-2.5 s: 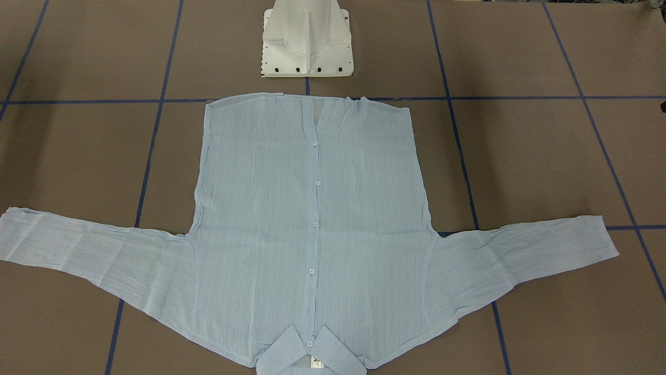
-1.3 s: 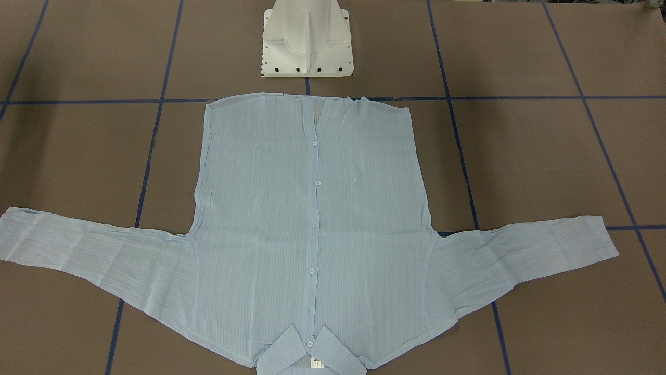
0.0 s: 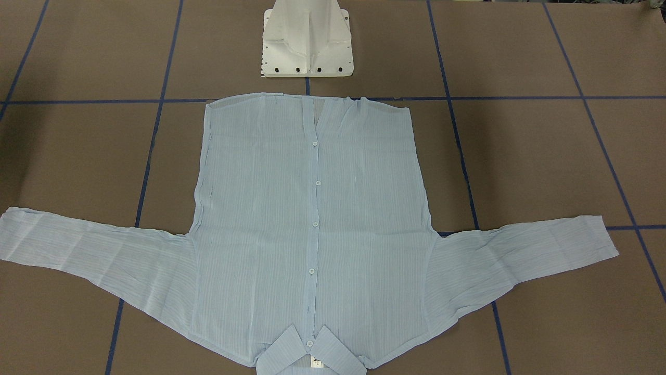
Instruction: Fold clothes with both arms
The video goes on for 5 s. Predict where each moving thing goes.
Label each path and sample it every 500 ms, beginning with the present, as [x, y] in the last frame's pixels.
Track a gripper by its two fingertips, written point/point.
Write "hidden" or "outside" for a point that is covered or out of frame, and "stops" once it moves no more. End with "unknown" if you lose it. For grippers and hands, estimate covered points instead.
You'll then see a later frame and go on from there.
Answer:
light blue button-up shirt: [311, 240] [311, 240] [311, 240] [311, 240] [311, 240] [311, 240] [311, 240] [311, 240] [316, 240] [323, 240] [329, 240]
robot's right gripper: outside outside outside outside outside outside outside outside outside [37, 240]/[37, 240] [173, 241]/[173, 241]

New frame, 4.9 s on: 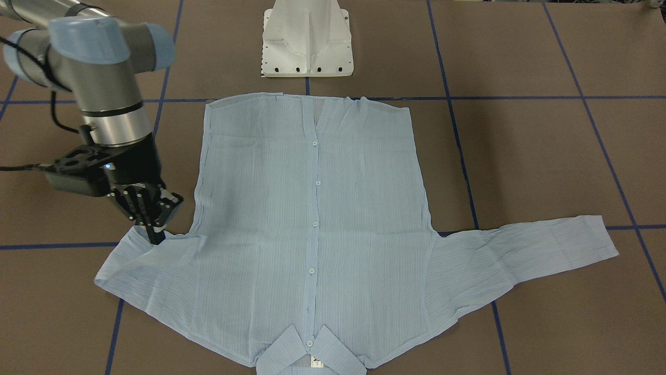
robot's left gripper: outside outside outside outside outside outside outside/[661, 199] [657, 221]/[624, 214] [623, 225]/[601, 221] [608, 224]/[587, 221] [605, 223]/[585, 220]
robot's right gripper: [156, 243]/[156, 243] [274, 254]/[274, 254] [338, 248]/[338, 248] [364, 242]/[355, 239] [406, 248]/[362, 238] [372, 269]/[321, 259] [252, 275]/[195, 275] [96, 258]/[34, 269] [59, 248]/outside stops

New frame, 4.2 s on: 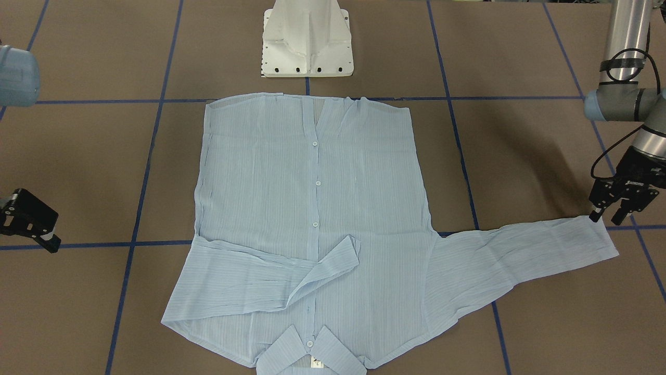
light blue button-up shirt: [339, 239] [339, 239] [339, 239] [339, 239] [338, 239] [330, 239] [322, 237] [315, 236] [311, 234] stops
robot's left gripper: [614, 225]/[593, 221] [607, 223]/[586, 220] [604, 222]/[583, 219] [592, 221]/[591, 221] [572, 217]/[572, 217] [534, 233]/[533, 233] [426, 253]/[425, 253] [325, 253]/[324, 253] [276, 241]/[275, 241] [256, 222]/[256, 222] [256, 215]/[234, 205]

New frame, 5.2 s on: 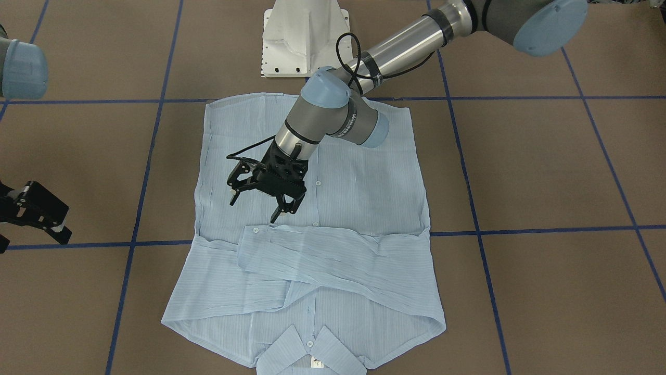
robot's left gripper: [267, 221]/[234, 206] [328, 225]/[290, 209] [399, 179]/[362, 162] [422, 121]/[391, 110] [420, 104]/[392, 98] [406, 111]/[392, 109] [405, 108]/[394, 107] [409, 106]/[397, 106] [410, 108]/[398, 108] [409, 113]/[397, 112] [402, 117]/[392, 117]
robot's right gripper: [67, 240]/[9, 248] [146, 217]/[95, 220] [201, 147]/[160, 148] [211, 104]/[175, 103] [216, 96]/[181, 96] stops

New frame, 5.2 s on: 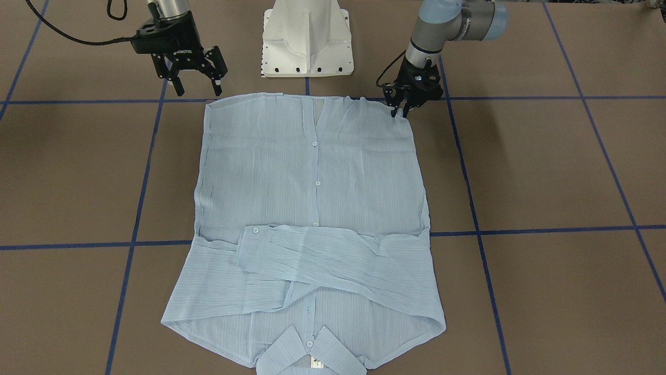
robot's left gripper: [402, 118]/[392, 117] [399, 120]/[399, 120] [401, 121]/[401, 121] [394, 120]/[394, 120] [389, 118]/[389, 118] stops
robot's right gripper: [218, 96]/[184, 96] [219, 95]/[184, 96] [219, 96]/[184, 96] [218, 95]/[185, 97] [211, 100]/[186, 100] [207, 107]/[194, 107] [208, 105]/[198, 105] [210, 105]/[200, 105] [216, 107]/[207, 106] [219, 106]/[210, 106] [217, 105]/[215, 105]

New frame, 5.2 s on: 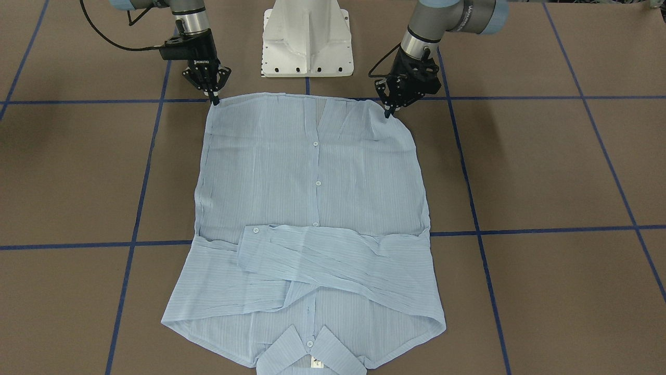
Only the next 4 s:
light blue button-up shirt: [309, 234] [309, 202] [309, 169] [309, 146] [310, 173] [310, 200] [310, 209] stops
robot's left gripper: [387, 118]/[387, 118] [382, 102]/[382, 102] [394, 35]/[393, 35] [398, 20]/[398, 20] [399, 105]/[398, 105] [410, 158]/[410, 158] [413, 208]/[413, 208] [415, 236]/[415, 236] [425, 247]/[424, 247]
robot's right gripper: [216, 105]/[216, 105] [212, 90]/[212, 90] [202, 29]/[202, 29] [202, 22]/[201, 22] [218, 62]/[218, 62] [211, 131]/[211, 131] [202, 207]/[202, 207] [195, 232]/[195, 232] [191, 238]/[191, 238]

